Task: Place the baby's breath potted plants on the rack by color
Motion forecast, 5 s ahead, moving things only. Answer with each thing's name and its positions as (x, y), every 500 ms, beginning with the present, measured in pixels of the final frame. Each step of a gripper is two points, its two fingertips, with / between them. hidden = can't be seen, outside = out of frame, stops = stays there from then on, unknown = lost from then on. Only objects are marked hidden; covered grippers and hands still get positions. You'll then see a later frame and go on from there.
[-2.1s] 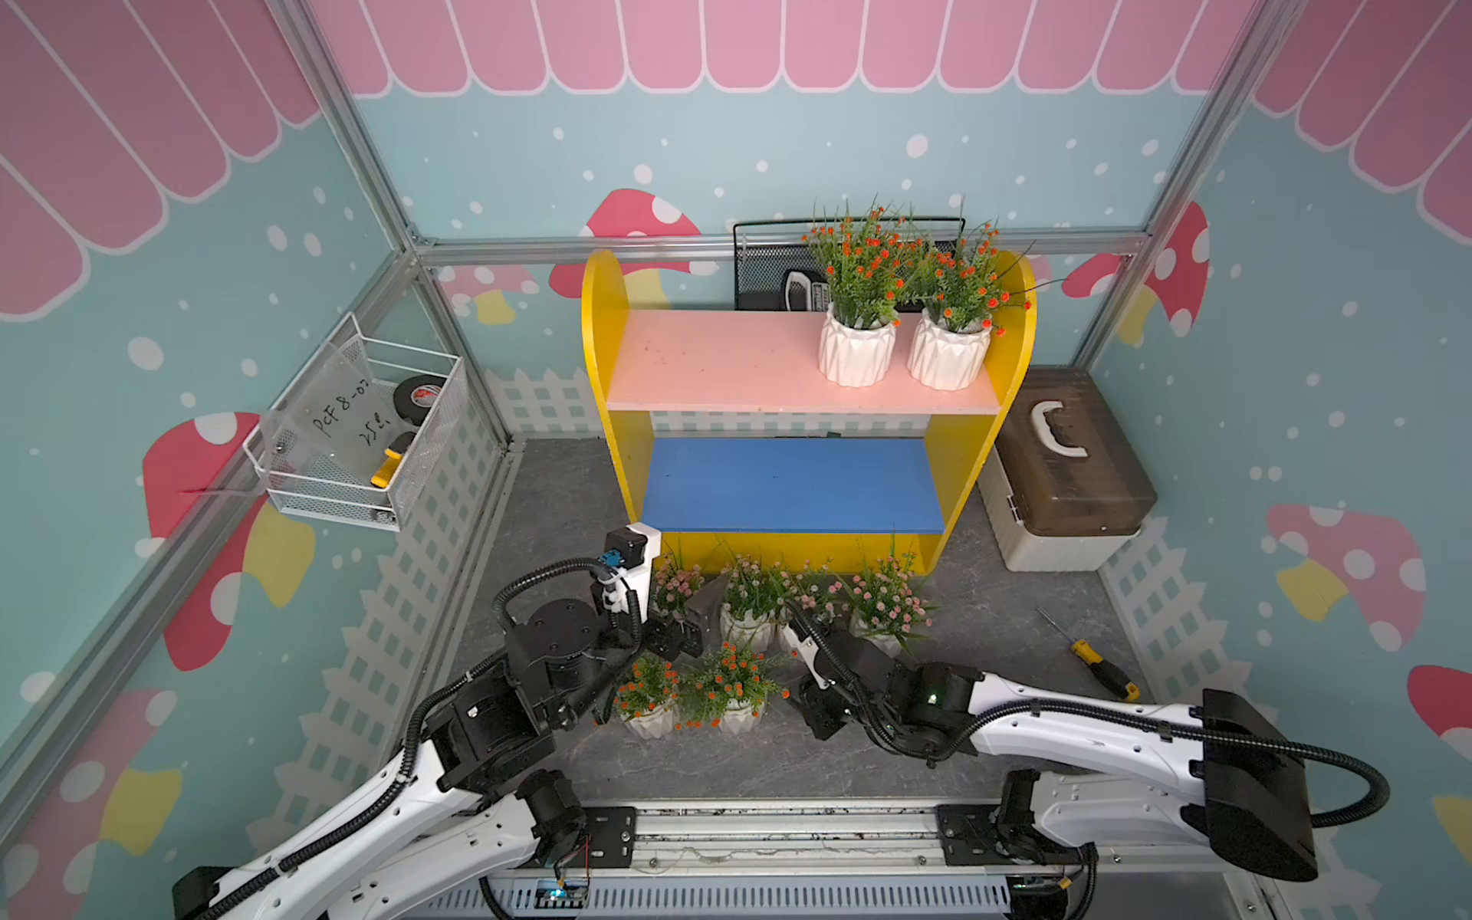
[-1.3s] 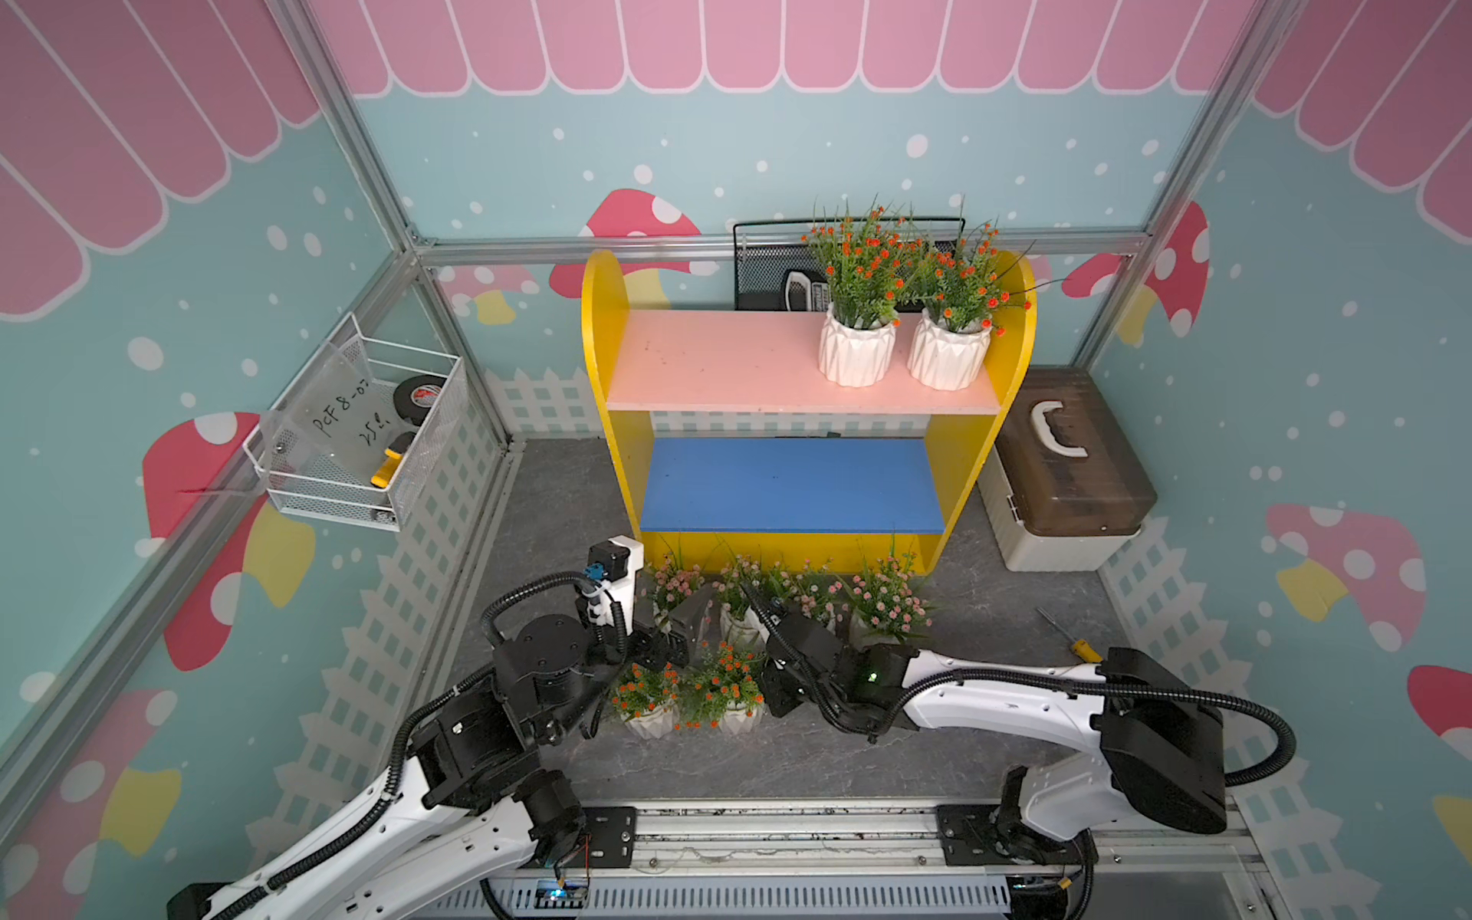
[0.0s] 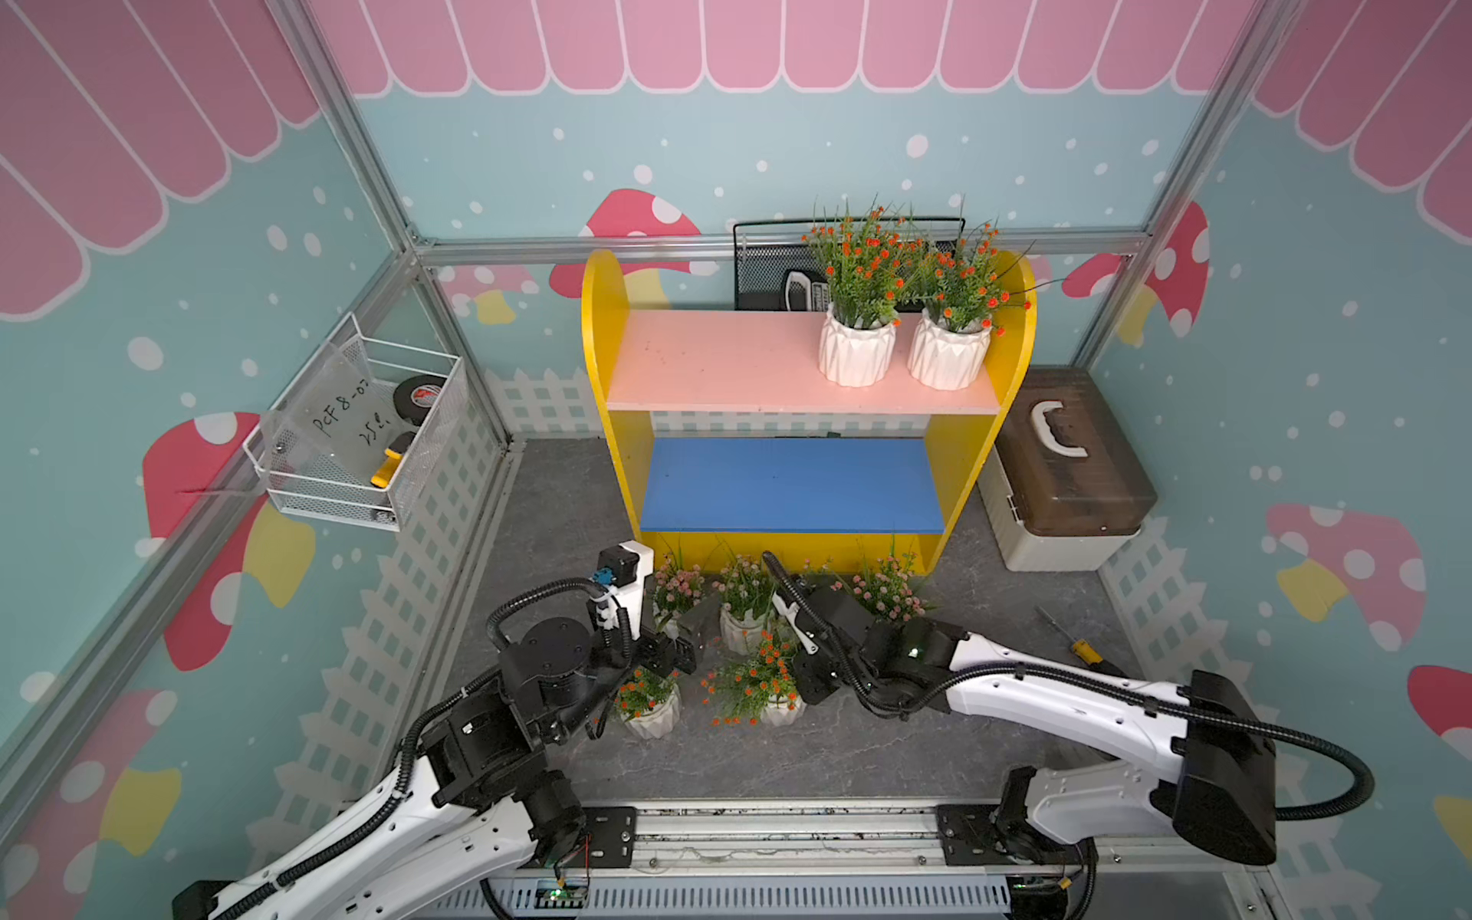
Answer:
orange-flowered plant in white pot: (766, 683) (815, 623) (826, 598) (822, 597) (825, 593) (828, 591) (828, 591) (812, 587) (796, 558) (777, 468) (754, 372)
robot's left gripper: (657, 566)/(719, 597) (697, 578)/(752, 621) (744, 593)/(790, 650) (784, 592)/(830, 652) (801, 579)/(850, 637) (807, 580)/(852, 634) (804, 582)/(848, 633) (786, 579)/(831, 629) (764, 566)/(815, 614) (737, 474)/(801, 514) (719, 393)/(786, 424)
robot's right gripper: (791, 660)/(794, 657) (855, 599)/(858, 598) (853, 579)/(856, 577) (842, 577)/(844, 575) (841, 576)/(844, 574) (839, 575)/(842, 573) (835, 572)/(843, 566) (874, 551)/(887, 544) (891, 573)/(906, 566) (898, 619)/(912, 611) (900, 636)/(916, 625)

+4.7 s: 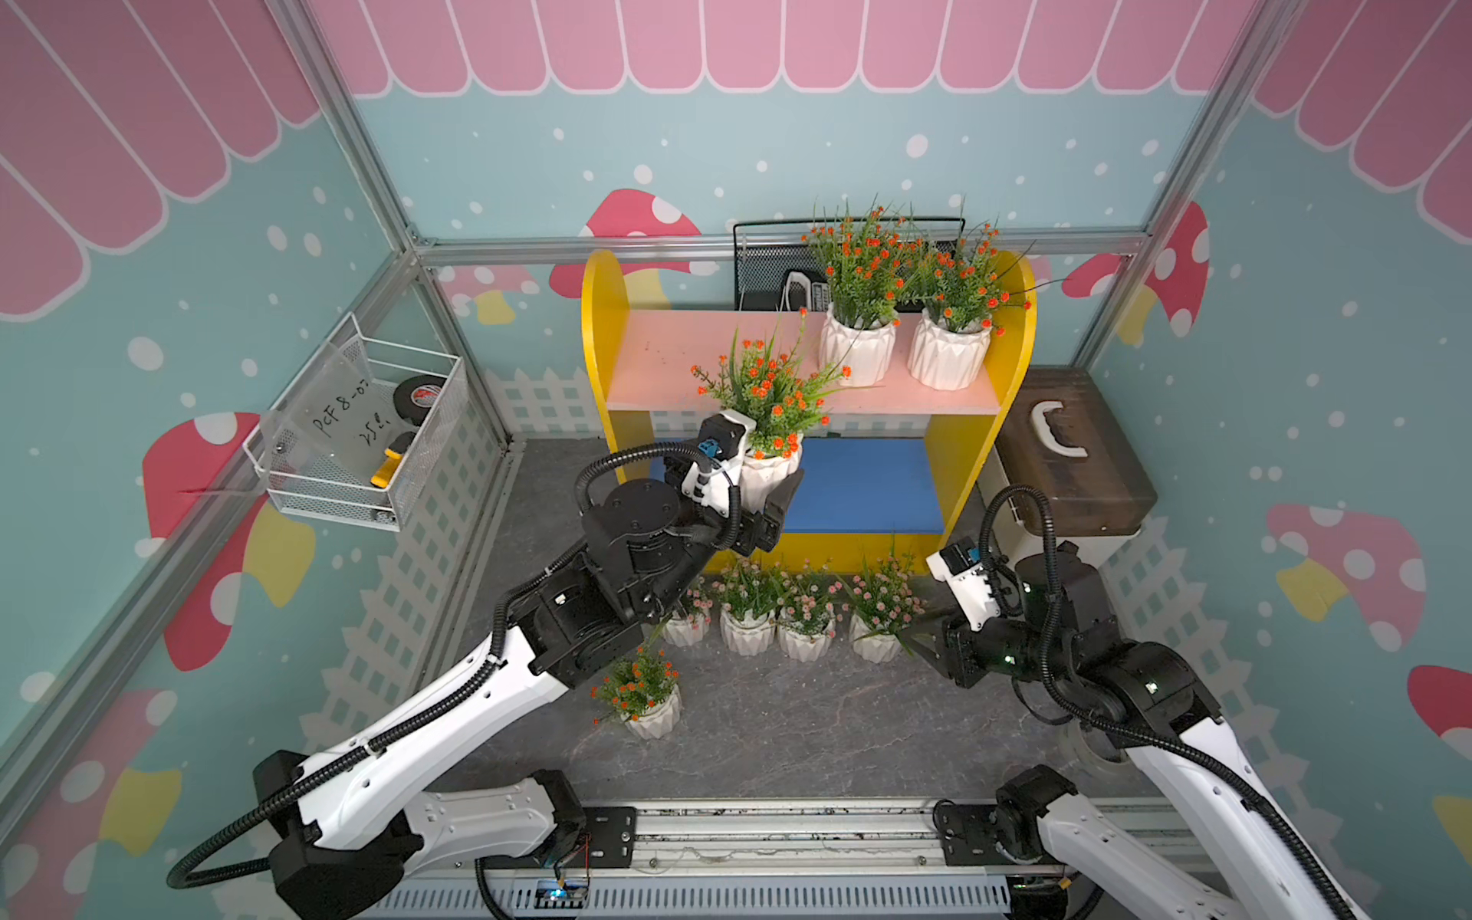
orange-flowered plant in white pot: (768, 426) (745, 336) (761, 306) (770, 299) (782, 290) (783, 293) (776, 296) stops
robot's left gripper: (728, 435)/(795, 471) (707, 365)/(774, 394) (723, 339)/(784, 364) (736, 334)/(793, 356) (750, 323)/(806, 343) (748, 323)/(807, 345) (732, 328)/(795, 353) (706, 379)/(772, 410) (690, 496)/(757, 533) (655, 541)/(722, 572) (616, 582)/(682, 600)
robot's right gripper: (901, 633)/(916, 624) (901, 636)/(916, 626) (901, 636)/(917, 625) (900, 636)/(917, 625) (900, 637)/(917, 625) (900, 637)/(917, 625) (899, 638)/(920, 624) (900, 633)/(924, 619) (874, 643)/(892, 632) (802, 672)/(820, 658) (733, 682)/(751, 671)

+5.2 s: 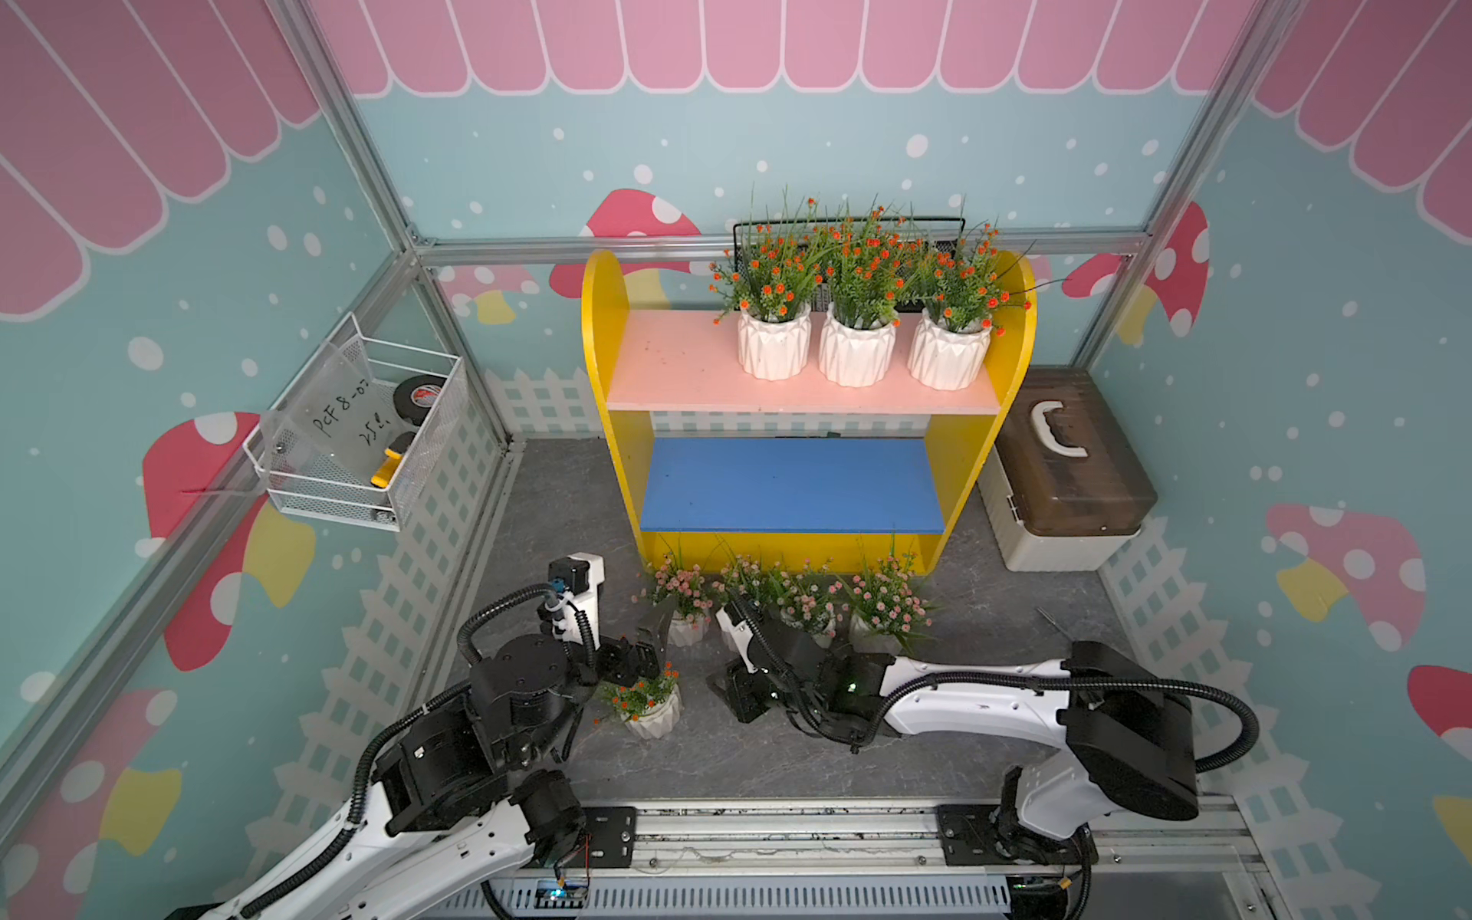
orange-flowered plant in white pot: (644, 692) (644, 692) (650, 692) (656, 691) (662, 690) (736, 690) (810, 685) (823, 685) (837, 621) (830, 617) (826, 616)
robot's left gripper: (606, 586)/(672, 601) (589, 587)/(656, 602) (585, 588)/(651, 601) (580, 588)/(646, 601) (579, 589)/(644, 602) (623, 580)/(688, 600) (680, 588)/(737, 623) (714, 604)/(762, 652) (752, 615)/(791, 677) (782, 619)/(820, 685) (798, 611)/(839, 676)
robot's right gripper: (708, 681)/(725, 671) (671, 683)/(685, 674) (661, 683)/(672, 676) (658, 676)/(666, 671) (687, 675)/(691, 672) (768, 684)/(771, 682) (832, 671)/(835, 669) (844, 669)/(848, 668) (859, 613)/(862, 611) (848, 601)/(851, 600) (839, 607)/(841, 605)

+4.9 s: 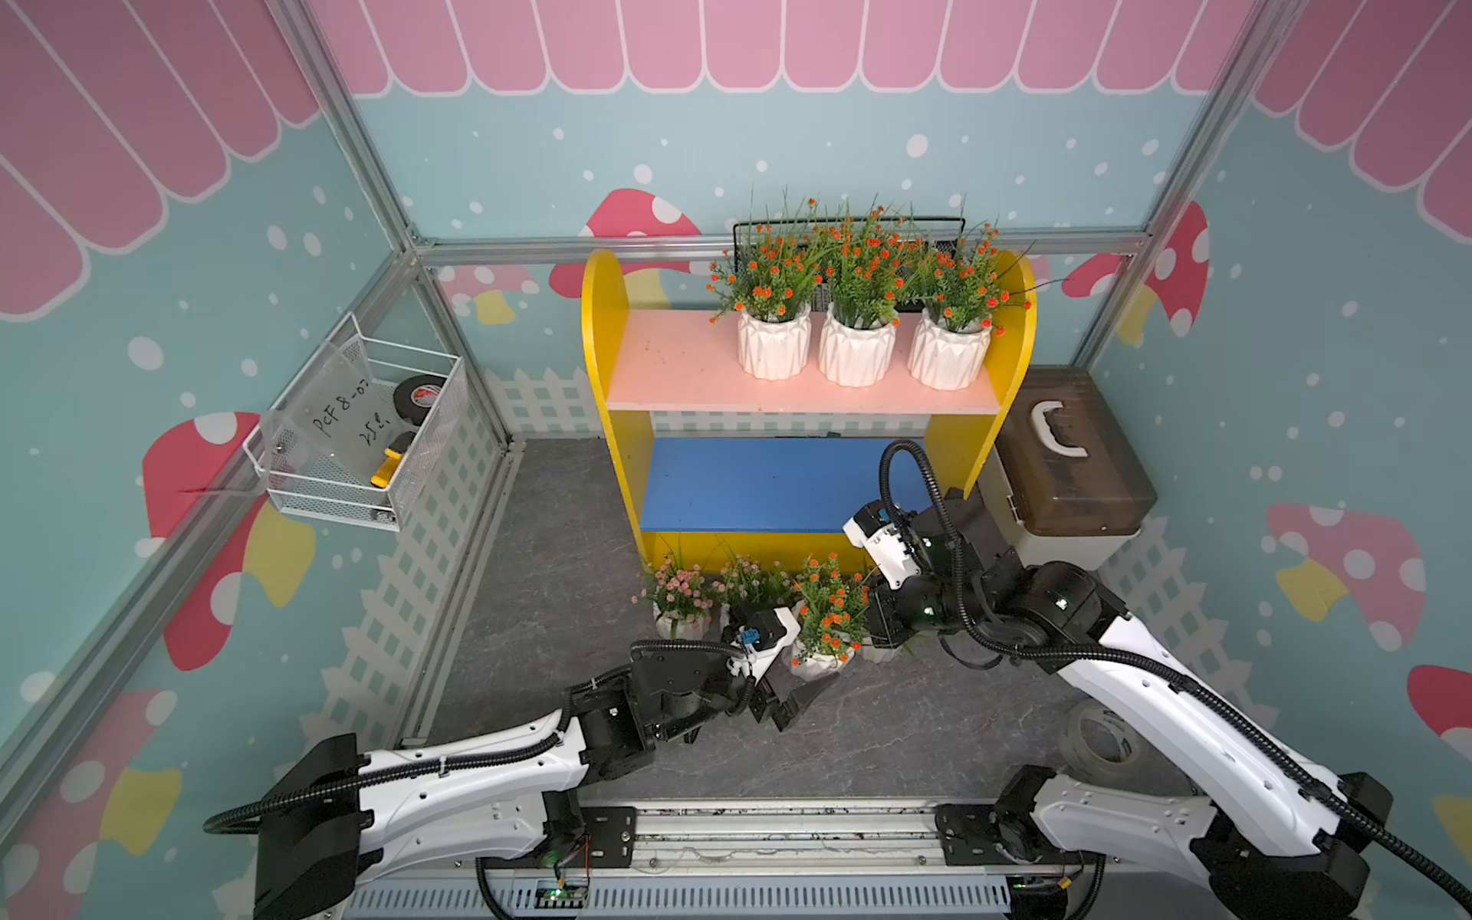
orange-flowered plant in white pot: (826, 616) (826, 616) (826, 616) (812, 612) (777, 568) (748, 472) (714, 387) (673, 319) (685, 295) stops
robot's left gripper: (794, 610)/(835, 676) (802, 607)/(843, 669) (799, 604)/(839, 661) (782, 602)/(824, 656) (747, 561)/(798, 606) (719, 479)/(780, 516) (681, 402)/(749, 430) (641, 344)/(713, 361) (656, 325)/(724, 339) stops
robot's right gripper: (840, 606)/(842, 605) (835, 606)/(837, 605) (831, 601)/(836, 598) (857, 573)/(867, 568) (913, 585)/(928, 580) (914, 608)/(930, 603) (916, 614)/(931, 609) (919, 619)/(935, 613) stops

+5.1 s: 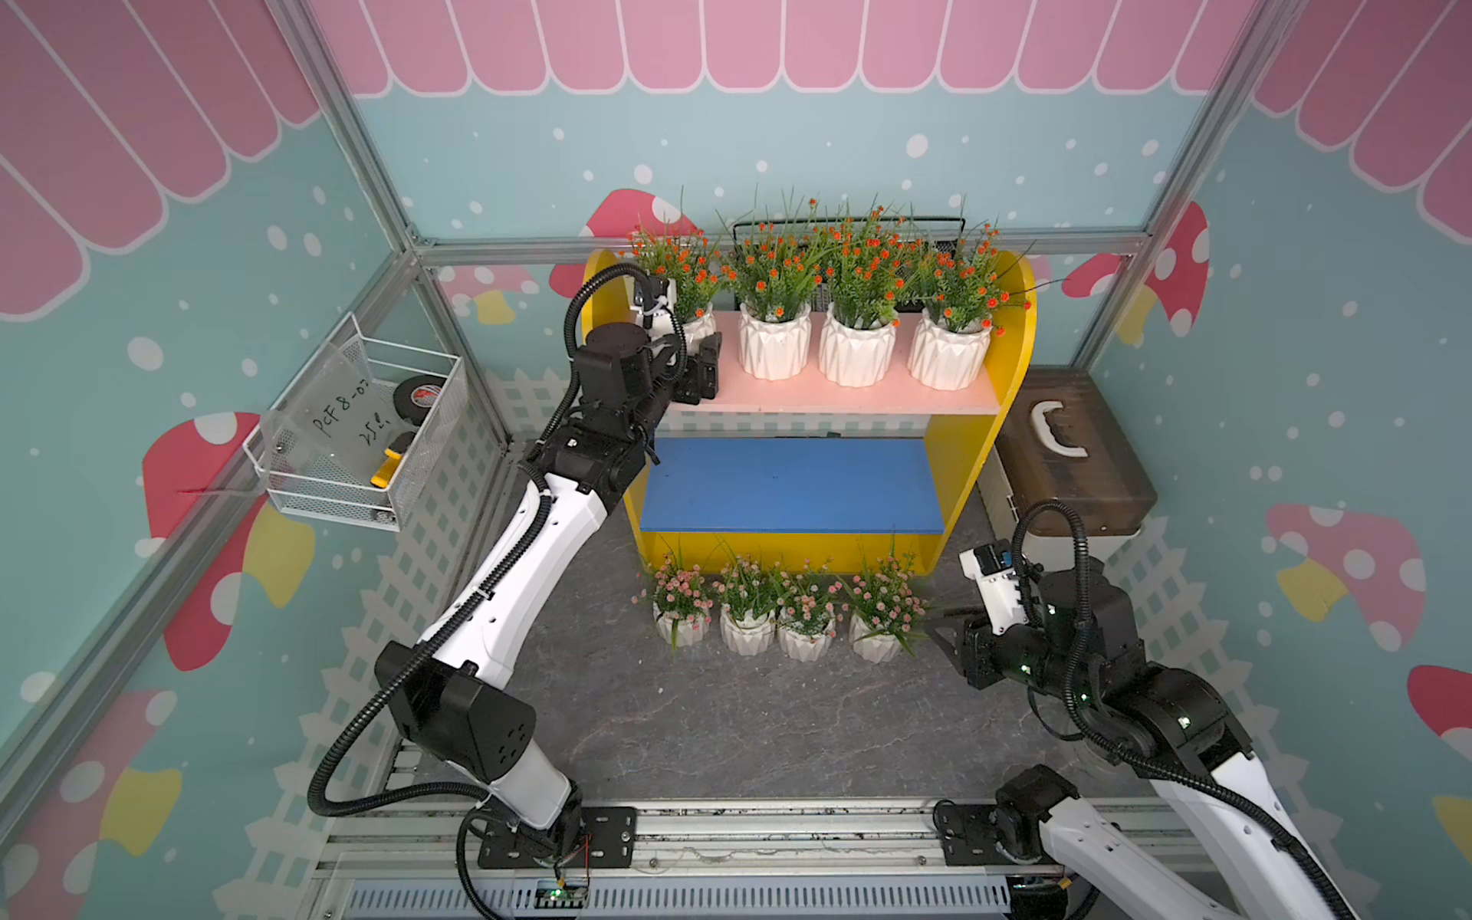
robot's left gripper: (651, 327)/(714, 337) (648, 323)/(718, 333) (636, 318)/(710, 329) (617, 359)/(692, 372) (660, 431)/(728, 452) (734, 511)/(793, 545) (738, 557)/(795, 590) (729, 562)/(785, 592) (734, 568)/(790, 598) stops
robot's right gripper: (926, 624)/(944, 617) (926, 624)/(944, 617) (928, 622)/(949, 614) (923, 615)/(945, 608) (929, 608)/(951, 606) (957, 598)/(977, 602) (958, 627)/(977, 635) (945, 643)/(960, 650) (921, 646)/(935, 650) (943, 649)/(959, 654) (925, 653)/(938, 656)

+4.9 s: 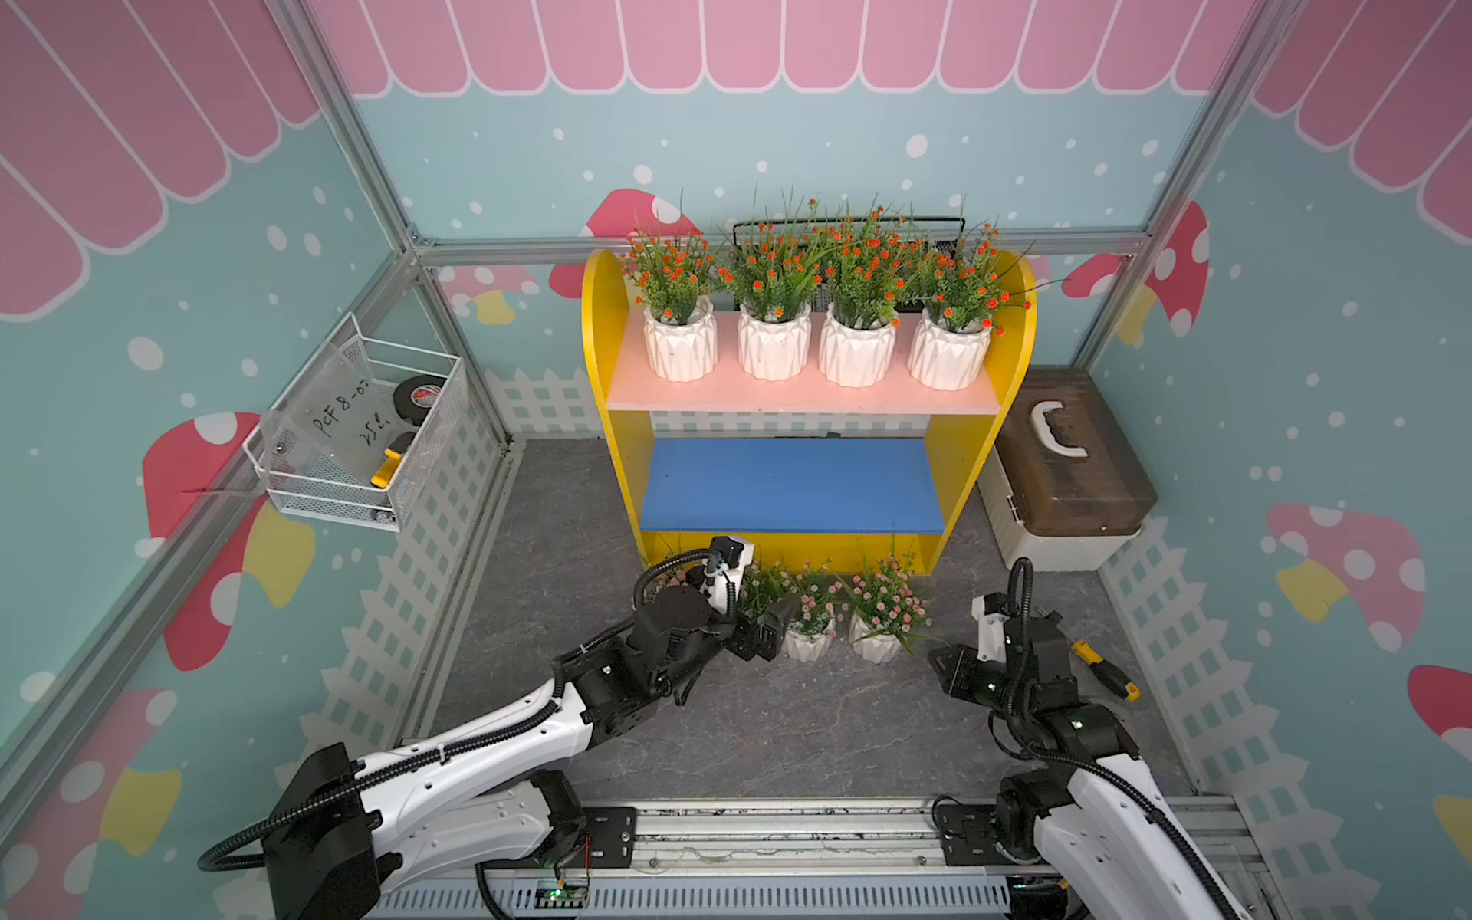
pink-flowered plant in white pot: (881, 612) (881, 612) (881, 612) (881, 612) (880, 610) (876, 605) (883, 616) (892, 589) stops
robot's left gripper: (742, 569)/(797, 599) (743, 567)/(799, 597) (740, 566)/(796, 595) (739, 566)/(796, 595) (741, 567)/(797, 598) (748, 571)/(803, 605) (766, 579)/(818, 622) (789, 599)/(836, 652) (838, 598)/(883, 655) (869, 588)/(916, 644) (876, 587)/(919, 637)
robot's right gripper: (930, 655)/(940, 658) (921, 623)/(932, 626) (913, 611)/(923, 613) (903, 605)/(912, 607) (897, 610)/(906, 611) (897, 605)/(901, 605) (903, 616)/(906, 616) (909, 585)/(912, 585) stops

